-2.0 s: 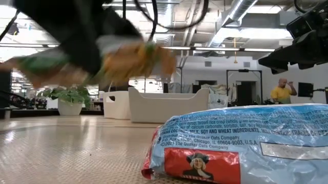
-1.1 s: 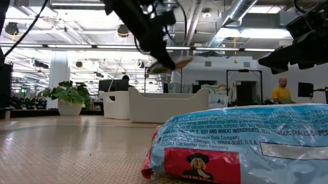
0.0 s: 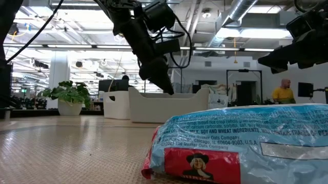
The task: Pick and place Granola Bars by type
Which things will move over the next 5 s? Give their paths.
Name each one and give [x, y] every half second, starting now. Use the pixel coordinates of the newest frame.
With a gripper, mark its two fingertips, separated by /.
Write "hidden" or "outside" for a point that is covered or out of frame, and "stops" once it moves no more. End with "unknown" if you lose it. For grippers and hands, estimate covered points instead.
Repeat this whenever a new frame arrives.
robot's left gripper: [173, 91]/[173, 93] [186, 77]/[180, 83] [196, 79]/[185, 86] [221, 68]/[203, 75] [240, 96]/[224, 106] [238, 117]/[221, 127] [239, 127]/[228, 135] [238, 113]/[234, 116] [206, 65]/[204, 65] [199, 66]/[197, 66] [225, 79]/[221, 80]

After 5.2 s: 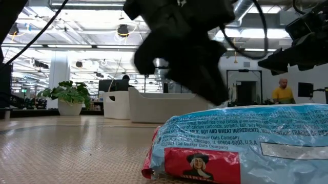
white and orange granola bar: hidden hidden hidden hidden [227, 90] [196, 66] [175, 79] hidden hidden hidden hidden
robot's left gripper: [228, 98]/[221, 102] [230, 121]/[217, 131] [231, 129]/[222, 140] [228, 136]/[225, 138] [234, 88]/[232, 90] [191, 69]/[191, 69] [173, 90]/[173, 90] [175, 95]/[175, 96] [184, 78]/[182, 79] [181, 49]/[162, 45] [189, 63]/[160, 59]

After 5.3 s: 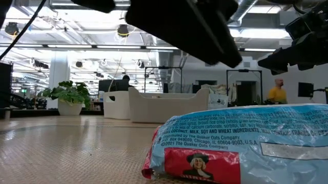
blue Quaker granola bar: hidden hidden hidden hidden [288, 56] [244, 49] [211, 46] [205, 46] [203, 56] [203, 79] hidden
robot's left gripper: [238, 64]/[220, 62] [284, 102]/[277, 113] [290, 120]/[283, 133] [286, 140]/[282, 152] [292, 108]/[291, 112] [222, 47]/[219, 46] [199, 53]/[199, 52] [201, 45]/[202, 44] [198, 55]/[199, 55] [196, 82]/[197, 82] [190, 94]/[191, 93]

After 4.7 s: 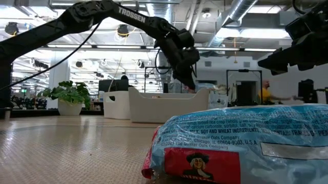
robot's left gripper: [193, 89]/[194, 88] [190, 98]/[191, 98] [188, 98]/[190, 99] [197, 76]/[198, 76] [208, 42]/[206, 37] outside outside [235, 37]/outside [268, 94]/[281, 101] [272, 130]/[290, 172] [285, 164]/outside

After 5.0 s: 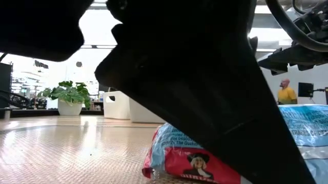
blue Quaker granola bar: [249, 146] [265, 138] [259, 99] [239, 39] [224, 40] [211, 57] [197, 74] [199, 76] hidden hidden hidden
robot's left gripper: [285, 164]/outside [313, 179]/outside outside [251, 44]/[252, 44] [209, 30]/[209, 30] [191, 55]/[191, 55] [194, 74]/[194, 74] [198, 78]/[197, 79] [198, 83]/[197, 86] [196, 66]/[196, 69] [172, 57]/[171, 54]

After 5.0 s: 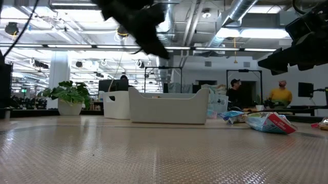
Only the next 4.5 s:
robot's left gripper: [172, 57]/[171, 54] [131, 71]/[129, 68] [105, 72]/[101, 70] [97, 65]/[93, 63] [91, 53]/[87, 50] stops
robot's right gripper: [270, 62]/[259, 66] [270, 62]/[259, 66] [270, 61]/[259, 66] [270, 61]/[259, 66] [270, 61]/[259, 66] [270, 61]/[259, 66] [270, 61]/[259, 66] [265, 48]/[259, 60] [251, 73]/[255, 83] [259, 88]/[269, 96]

